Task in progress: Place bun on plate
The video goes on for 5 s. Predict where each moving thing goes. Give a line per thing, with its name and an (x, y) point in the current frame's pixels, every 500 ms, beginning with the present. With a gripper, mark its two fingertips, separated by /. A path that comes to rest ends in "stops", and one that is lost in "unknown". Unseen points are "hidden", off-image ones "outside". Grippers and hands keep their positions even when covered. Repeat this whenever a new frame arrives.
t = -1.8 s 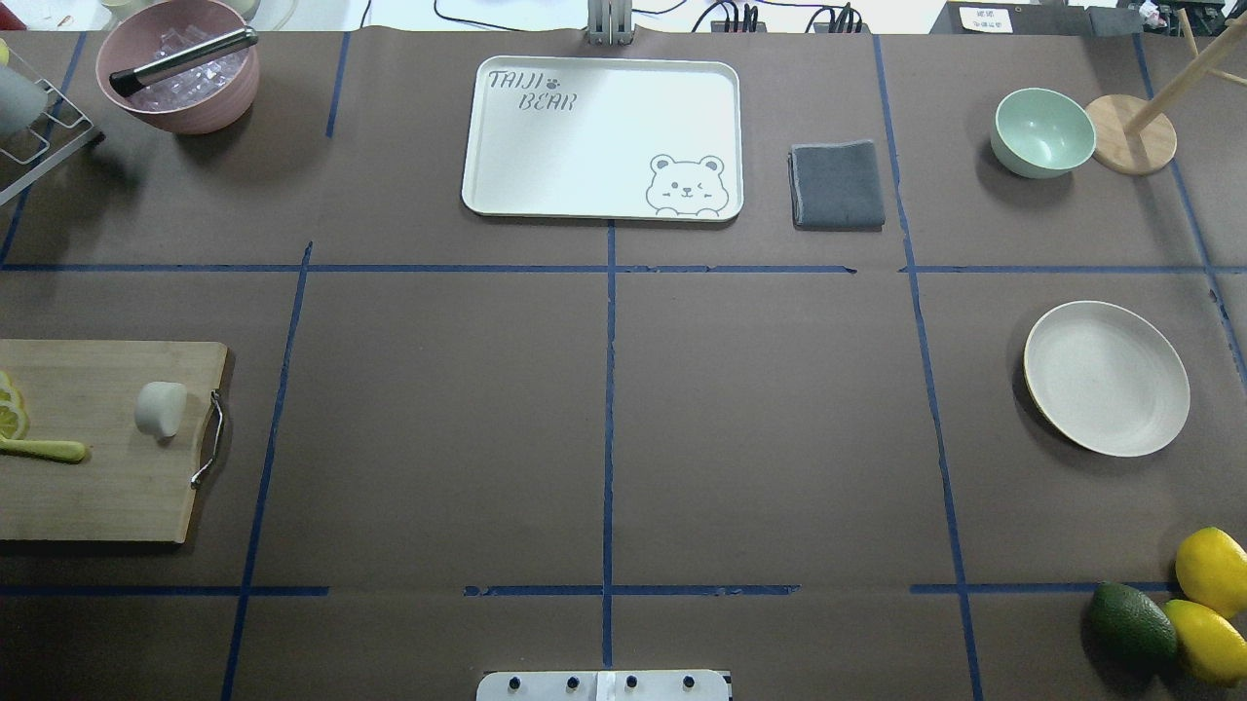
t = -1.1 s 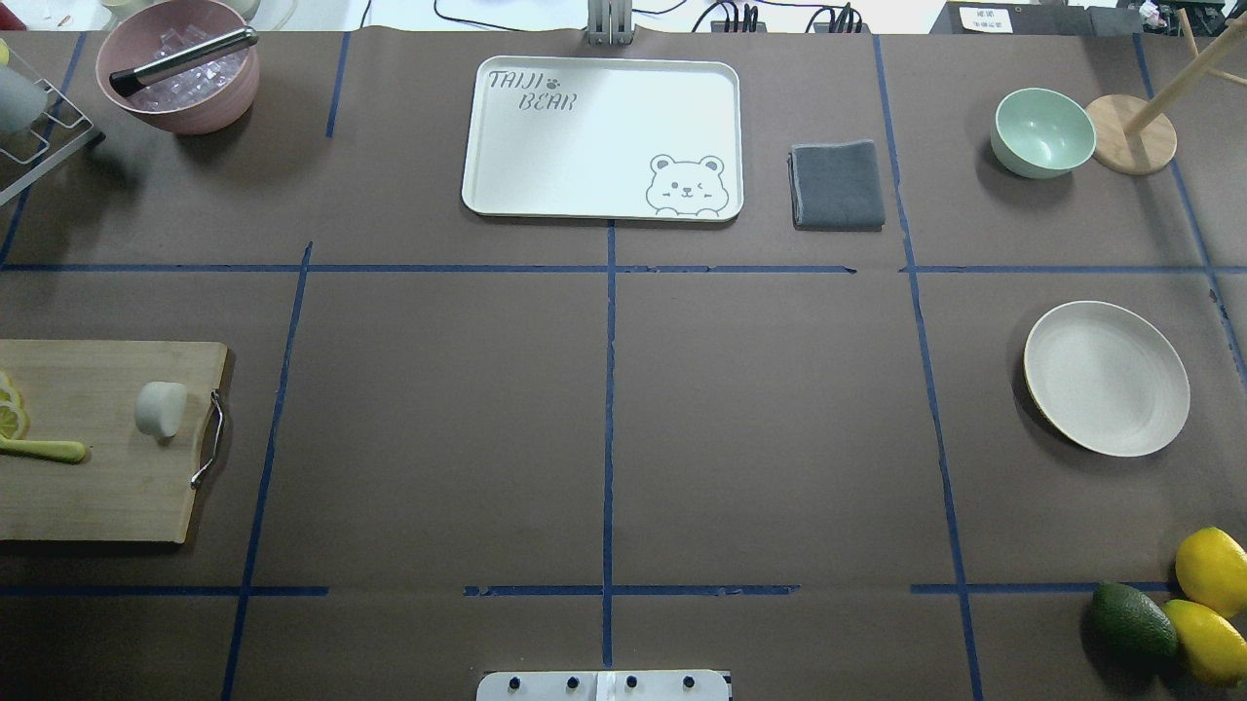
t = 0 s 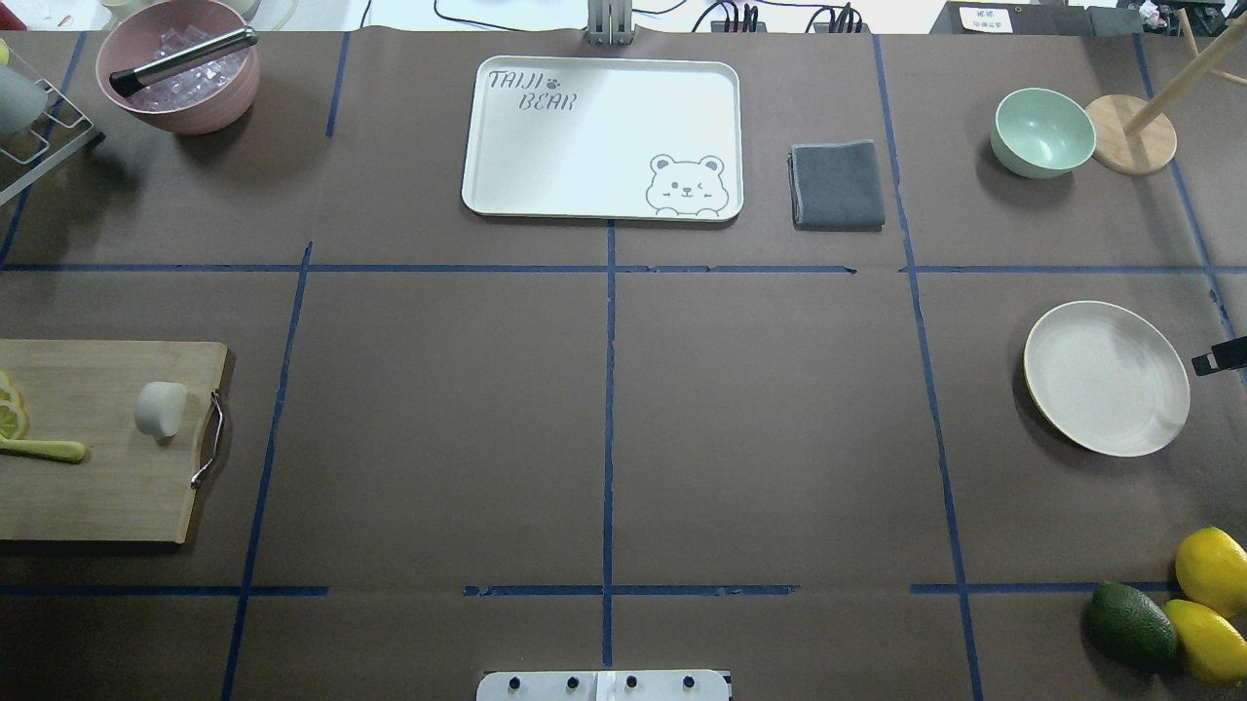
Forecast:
round white plate: (1107, 378) (1107, 378) (1107, 378) (1098, 376) (997, 348) (836, 313) (746, 332) (657, 350) (590, 364) stops
robot's right gripper: (1205, 363)/outside (1172, 374)/(1232, 366) (1160, 381)/(1210, 375) (1170, 376)/(1176, 375) (1099, 328)/(1102, 328) (877, 299)/(880, 299) (703, 337)/(706, 337) (667, 359)/(679, 361) (691, 313)/(753, 326) (839, 234)/(906, 240) (1096, 210)/(1162, 202)

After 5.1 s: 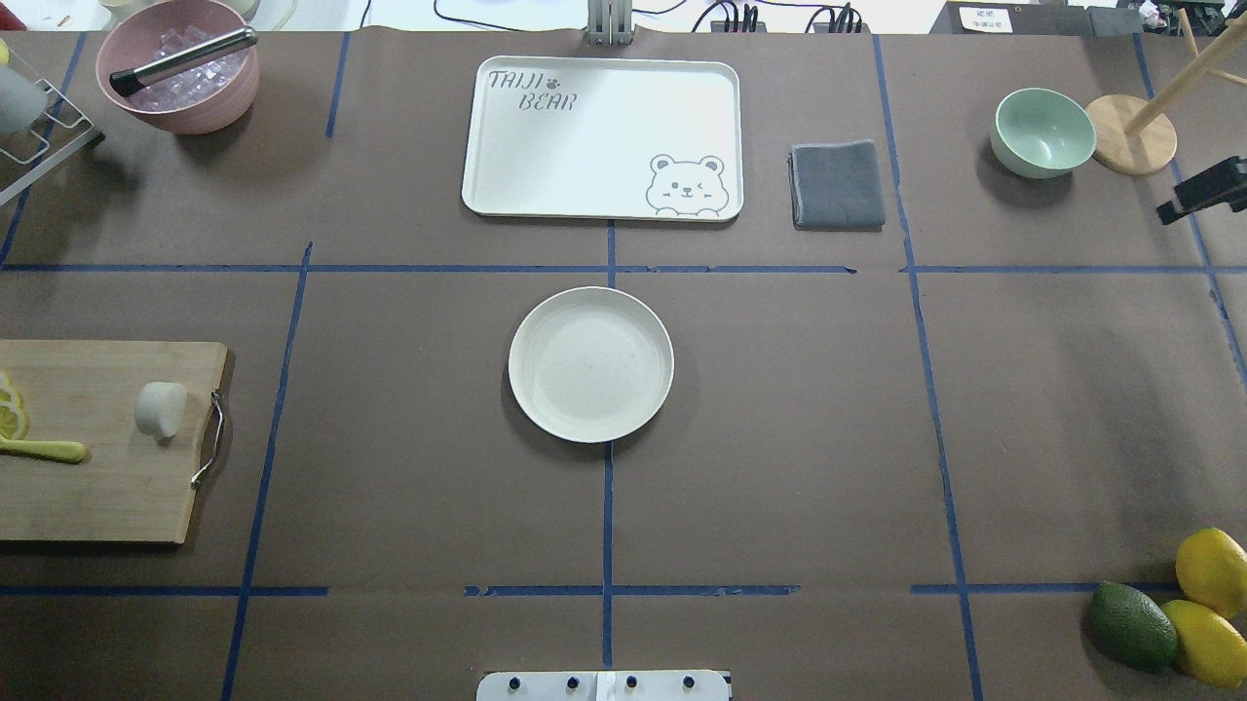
robot's left gripper: outside outside outside outside outside outside outside outside/(62, 322) (87, 368)/(159, 374) (115, 400)/(186, 409) (126, 409)/(188, 417)
robot's right gripper: (1159, 212)/(1225, 201) outside outside outside outside outside outside outside stops

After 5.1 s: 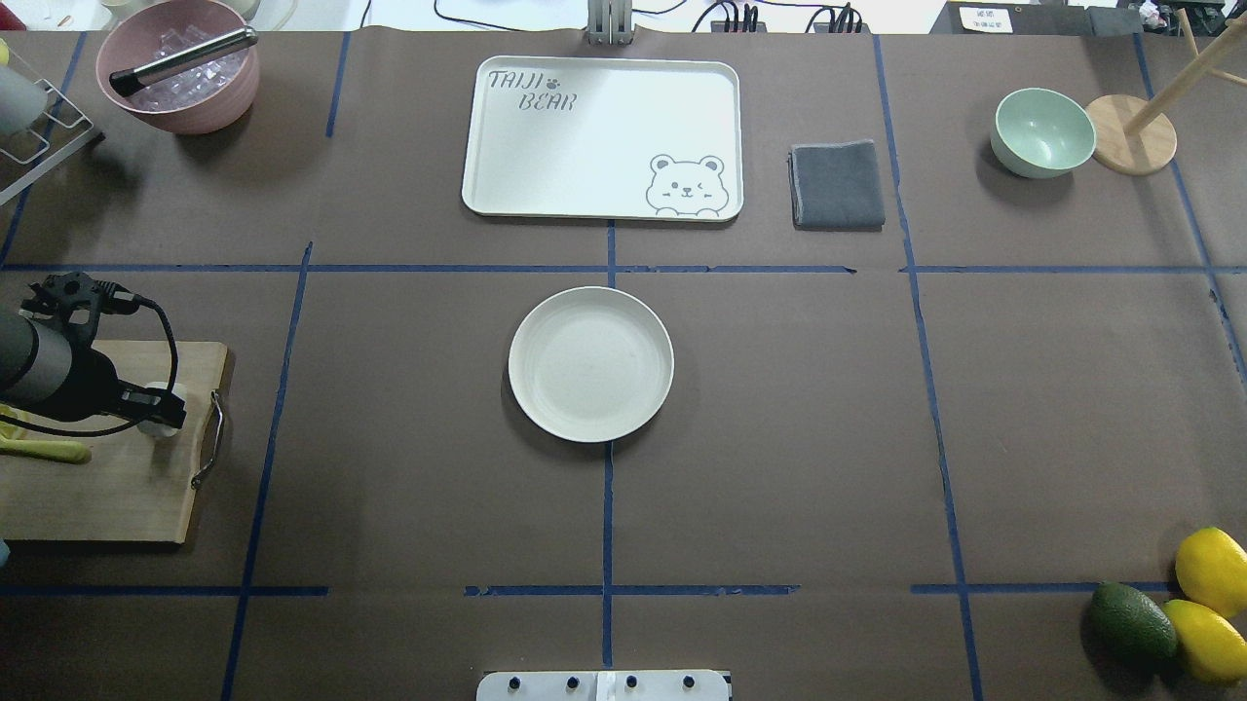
small white bun: (162, 407) (175, 406) (183, 400) (258, 382) (457, 360) (566, 359) (602, 382) stops
robot's left gripper: (135, 411)/(184, 418) (158, 404)/(195, 409) (174, 399)/(199, 403) (234, 365)/(254, 367) (440, 355)/(462, 354) (573, 361)/(594, 358) (583, 378)/(627, 373) (525, 355)/(600, 352) (260, 304)/(340, 326) outside outside

